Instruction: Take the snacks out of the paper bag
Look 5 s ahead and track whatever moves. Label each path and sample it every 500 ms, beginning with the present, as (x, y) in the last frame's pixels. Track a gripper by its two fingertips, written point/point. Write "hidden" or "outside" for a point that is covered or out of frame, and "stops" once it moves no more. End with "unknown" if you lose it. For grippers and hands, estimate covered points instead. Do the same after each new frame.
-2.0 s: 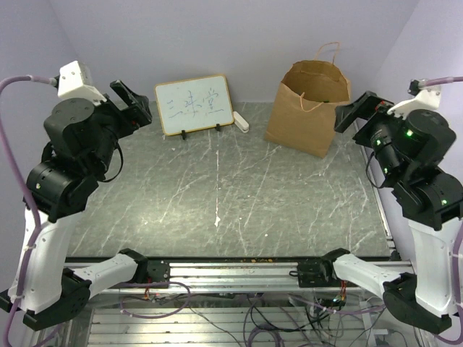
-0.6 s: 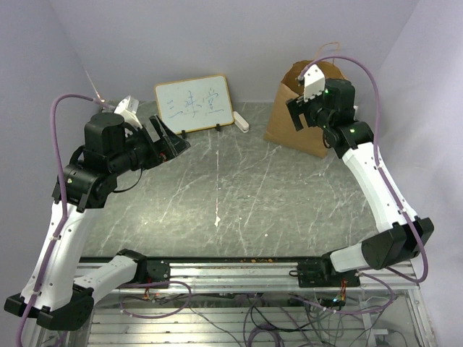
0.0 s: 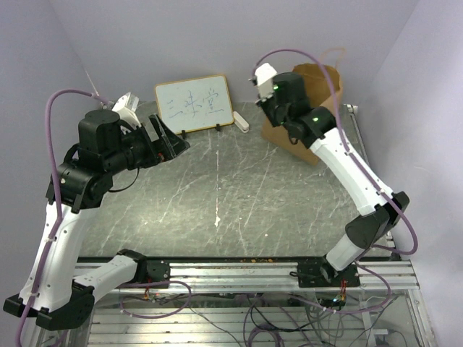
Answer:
brown paper bag: (302, 114) (258, 155) (227, 188) (226, 190) (226, 190) (226, 188) (226, 184) (228, 173) (234, 166) (235, 164) (241, 159)
green Chuba cassava chips bag: hidden hidden hidden hidden hidden hidden (205, 199) (203, 189) (210, 180) (210, 175) (219, 148)
teal snack pouch: hidden hidden hidden hidden hidden hidden hidden (221, 161) (233, 158) (237, 157) (248, 152)
blue Burts crisps bag: hidden hidden hidden hidden hidden hidden hidden (213, 174) (222, 171) (223, 168) (229, 152)
robot's left gripper: (167, 151)/(188, 144) (165, 159)/(184, 149) (168, 170)/(180, 152) (153, 189)/(167, 170) (136, 173)/(156, 157) (130, 147)/(158, 140) (116, 136)/(146, 129) (148, 177)/(171, 164) (163, 208)/(179, 188) (177, 191)/(184, 180) (198, 128)/(198, 128)
robot's right gripper: (271, 110)/(271, 110) (205, 157)/(207, 155) (218, 148)/(241, 137) (213, 212)/(230, 191) (183, 244)/(184, 215) (173, 221)/(173, 215) (181, 155)/(181, 155) (241, 118)/(241, 118) (261, 112)/(261, 112) (259, 114)/(259, 114) (270, 115)/(270, 115)

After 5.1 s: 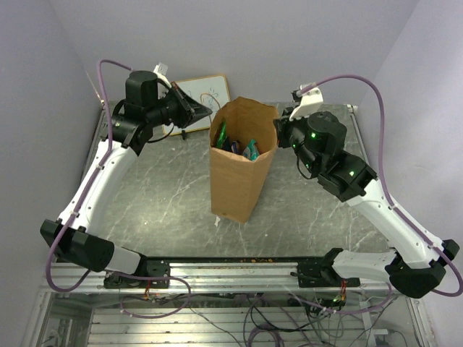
brown paper bag: (242, 158) (238, 162) (236, 167) (240, 170) (239, 169) (238, 168) (238, 168) (238, 168) (238, 168) (236, 171) (249, 178)
green Chuba cassava chips bag: (221, 143) (216, 148) (214, 160) (215, 171) (214, 172) (212, 174) (213, 175) (215, 174) (222, 154) (207, 121) (185, 108)
teal snack pouch: (250, 151) (245, 156) (245, 159) (251, 161) (249, 160) (248, 158) (248, 158) (248, 158) (252, 158) (247, 161) (256, 168)
blue Burts crisps bag: (231, 148) (226, 154) (225, 163) (230, 172) (228, 172) (227, 173) (228, 173) (229, 172) (236, 167) (221, 173) (234, 182)
robot's left gripper: (211, 111)/(211, 111) (209, 129)/(209, 129) (217, 123)/(217, 123) (200, 165)/(201, 164) (170, 147)/(184, 138) (201, 157)/(215, 151) (204, 164)/(216, 159) (217, 159)/(217, 159) (226, 128)/(226, 128) (188, 71)/(188, 71) (101, 41)/(101, 41)
robot's right gripper: (275, 119)/(275, 119) (256, 134)/(256, 134) (272, 119)/(272, 119) (246, 132)/(246, 132) (243, 130)/(243, 130) (243, 128)/(244, 128) (245, 128)/(245, 128) (247, 127)/(247, 127) (255, 125)/(256, 125) (262, 125)/(262, 125) (273, 127)/(273, 127)

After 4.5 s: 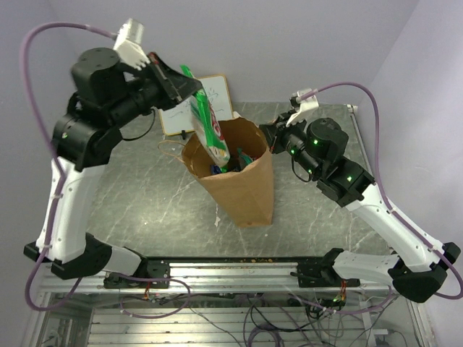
brown paper bag: (235, 171) (248, 178) (261, 185) (266, 189) (268, 191) (269, 193) (268, 192) (268, 190) (261, 187) stops
green Chuba cassava chips bag: (208, 121) (186, 109) (163, 97) (156, 102) (156, 128) (156, 147) (163, 147) (161, 185) (163, 195) (164, 197) (164, 200)
teal snack pouch: (247, 160) (256, 167) (265, 174) (269, 177) (271, 180) (273, 182) (271, 181) (270, 180) (260, 177) stops
blue Burts crisps bag: (221, 172) (234, 182) (246, 192) (253, 196) (258, 197) (262, 198) (260, 197) (258, 196) (246, 192) stops
robot's left gripper: (202, 83)/(202, 83) (114, 40)/(114, 40) (125, 49)/(125, 49) (140, 72)/(140, 72) (146, 137)/(146, 137) (151, 102)/(151, 102) (154, 138)/(154, 138) (153, 191)/(153, 191) (145, 210)/(154, 186) (180, 184)/(194, 171) (205, 179)/(207, 179)
robot's right gripper: (261, 124)/(261, 124) (268, 126)/(268, 126) (289, 131)/(289, 131) (304, 133)/(304, 133) (297, 131)/(297, 131) (294, 130)/(294, 130) (296, 129)/(296, 129) (280, 126)/(280, 126) (274, 125)/(274, 125) (275, 130)/(275, 130) (287, 135)/(287, 135)

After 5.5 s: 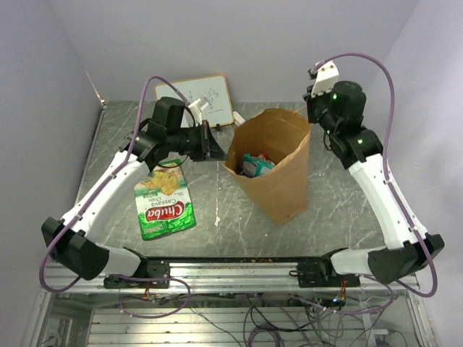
brown paper bag: (271, 163) (272, 156) (265, 171) stops
teal snack pouch: (258, 166) (266, 147) (261, 158) (265, 156) hidden hidden hidden hidden hidden (239, 156) (210, 171)
blue Burts crisps bag: (247, 172) (271, 165) (263, 171) (266, 171) stops
robot's left gripper: (227, 157)/(227, 157) (246, 175)/(246, 175) (214, 184)/(232, 181) (250, 181)/(268, 193) (244, 177)/(258, 186) (243, 163)/(257, 177) (254, 153)/(264, 164) (256, 160)/(256, 160) (251, 174)/(251, 174) (224, 153)/(224, 153) (159, 152)/(159, 152)
robot's right gripper: (308, 99)/(309, 99) (289, 95)/(289, 95) (275, 130)/(275, 130) (277, 129)/(277, 129) (279, 124)/(279, 124) (279, 120)/(279, 120) (279, 121)/(279, 121) (280, 122)/(280, 121) (285, 119)/(286, 119) (286, 122)/(286, 122) (287, 125)/(287, 125)

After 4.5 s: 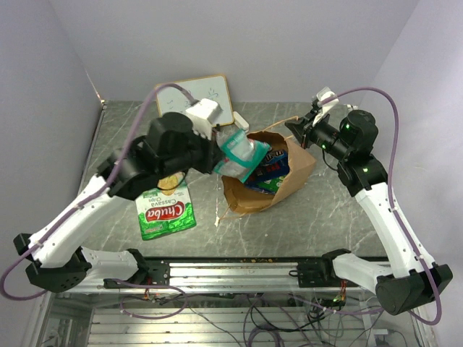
teal snack pouch: (241, 155) (212, 170) (183, 185) (163, 195) (186, 186) (176, 205) (165, 214) stops
robot's left gripper: (225, 154)/(225, 154) (160, 151)/(160, 151) (169, 174)/(169, 174) (159, 197)/(159, 197) (175, 185)/(175, 185) (159, 198)/(159, 198) (149, 217)/(149, 217) (143, 227)/(150, 218) (150, 200)/(165, 187) (217, 186)/(235, 191) (250, 194)/(257, 203)
robot's right gripper: (286, 122)/(286, 122) (287, 125)/(287, 125) (282, 132)/(282, 132) (279, 134)/(280, 134) stops

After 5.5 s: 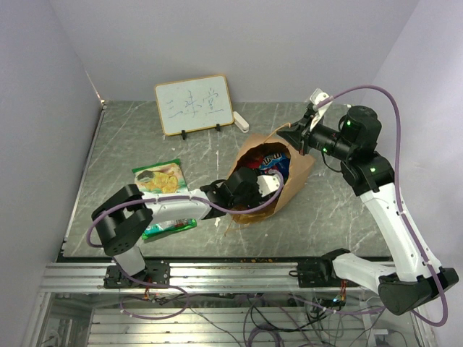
blue Burts crisps bag: (271, 172) (268, 172) (269, 170) (271, 166) (240, 154) (203, 140) (163, 172) (156, 175) stops
robot's left gripper: (254, 181)/(261, 196) (250, 176)/(254, 184) (257, 174)/(257, 174) (255, 176)/(255, 176) (234, 171)/(234, 171) (196, 153)/(196, 153) (158, 168)/(158, 168) (160, 170)/(160, 170) (163, 168)/(163, 168) (170, 163)/(170, 163) (167, 161)/(167, 161)

